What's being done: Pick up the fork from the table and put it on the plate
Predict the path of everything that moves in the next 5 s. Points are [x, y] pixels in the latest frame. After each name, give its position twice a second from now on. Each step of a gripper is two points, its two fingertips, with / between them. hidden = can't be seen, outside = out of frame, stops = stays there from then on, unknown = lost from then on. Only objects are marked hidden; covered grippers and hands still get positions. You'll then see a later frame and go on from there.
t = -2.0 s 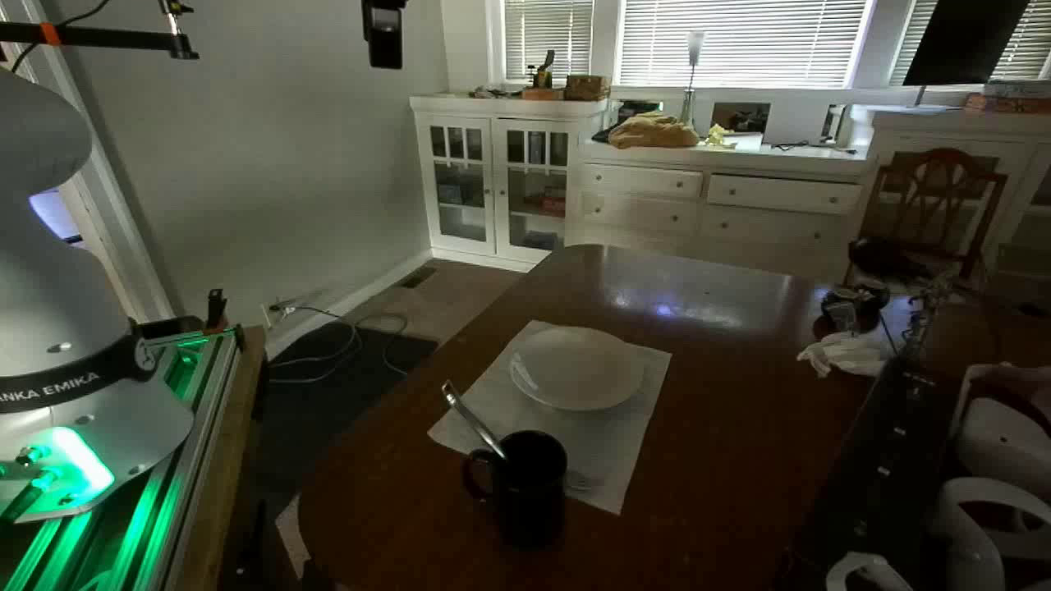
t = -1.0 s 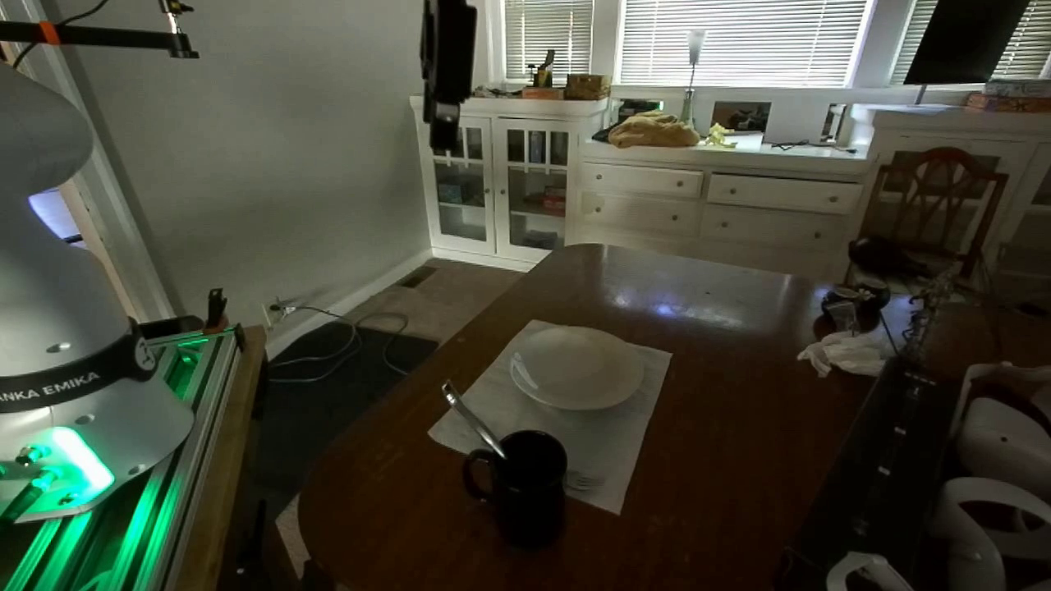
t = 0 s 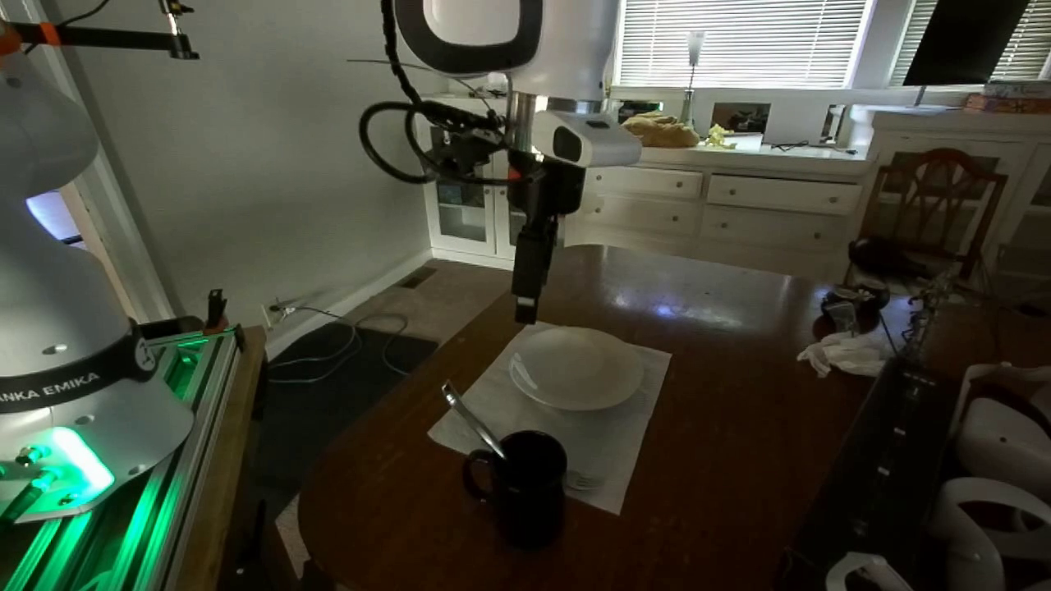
gripper: [527, 322]/[537, 286] [534, 358]/[548, 318] [533, 374]/[547, 333] [538, 425]/[551, 380] [537, 440]/[550, 397] [543, 440]/[554, 399] [542, 429]/[553, 395] [518, 428]/[531, 401] [513, 449]/[528, 424] [515, 458]/[528, 434] [522, 462]/[533, 439]

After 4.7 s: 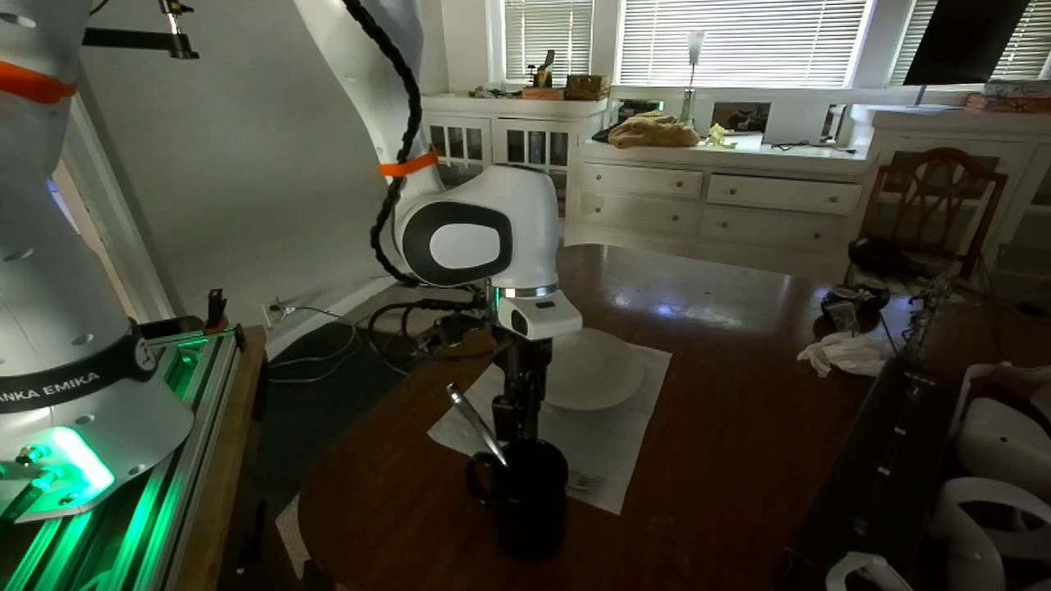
silver fork: [540, 469] [540, 469] [545, 462] [549, 456] [549, 457] [555, 443] [549, 388] [526, 349] [519, 366] [514, 390] [514, 401]
gripper: [517, 460]/[529, 437] [528, 461]/[539, 437] [529, 464]/[541, 439] [536, 457]/[541, 447] [537, 456]/[539, 450] [550, 454]/[552, 448] [551, 386]/[551, 380] [513, 349]/[512, 344] [518, 372]/[515, 367] [505, 400]/[502, 395] [511, 407]/[508, 402]

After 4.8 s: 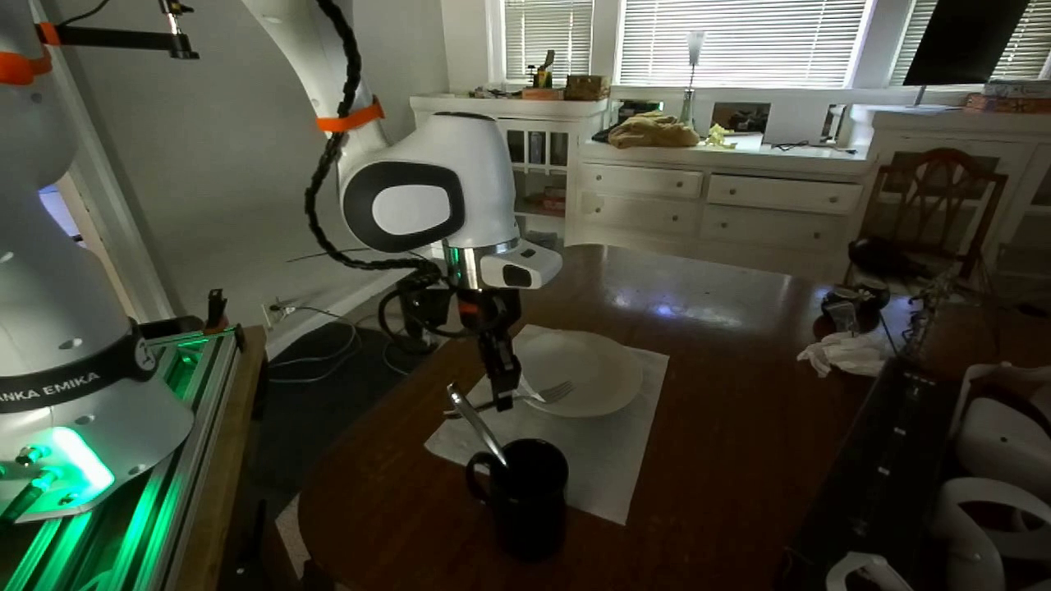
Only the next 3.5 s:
silver fork: [509, 401] [521, 402] [533, 403] [544, 404] [551, 404] stops
gripper: [505, 407]/[502, 402] [520, 406]/[517, 402] [536, 407]/[532, 403] [549, 409]/[545, 405] [556, 410]/[552, 406] [563, 413]/[548, 398] [576, 393]/[552, 369] [537, 344]/[534, 313]

